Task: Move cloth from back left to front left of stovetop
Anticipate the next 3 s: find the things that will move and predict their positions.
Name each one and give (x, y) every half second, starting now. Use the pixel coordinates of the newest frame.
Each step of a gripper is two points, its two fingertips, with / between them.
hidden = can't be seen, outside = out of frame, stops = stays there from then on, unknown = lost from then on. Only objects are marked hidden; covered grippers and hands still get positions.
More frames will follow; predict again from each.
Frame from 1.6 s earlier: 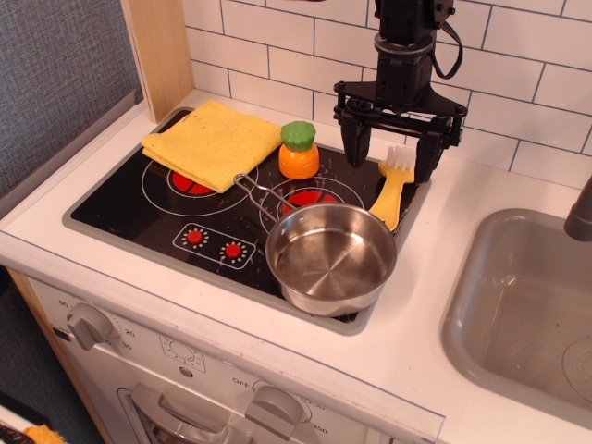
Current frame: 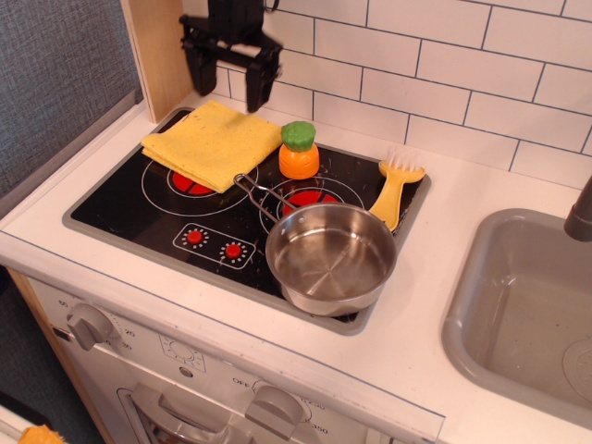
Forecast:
yellow cloth: (214, 144) (214, 144) (209, 152) (172, 183) (135, 212) (130, 216) (130, 216)
black robot gripper: (204, 94)/(254, 111) (194, 126)/(241, 146) (185, 148)/(232, 168) (146, 184)/(196, 201) (108, 202)/(164, 218) (103, 178)/(163, 197) (100, 169)/(159, 190)

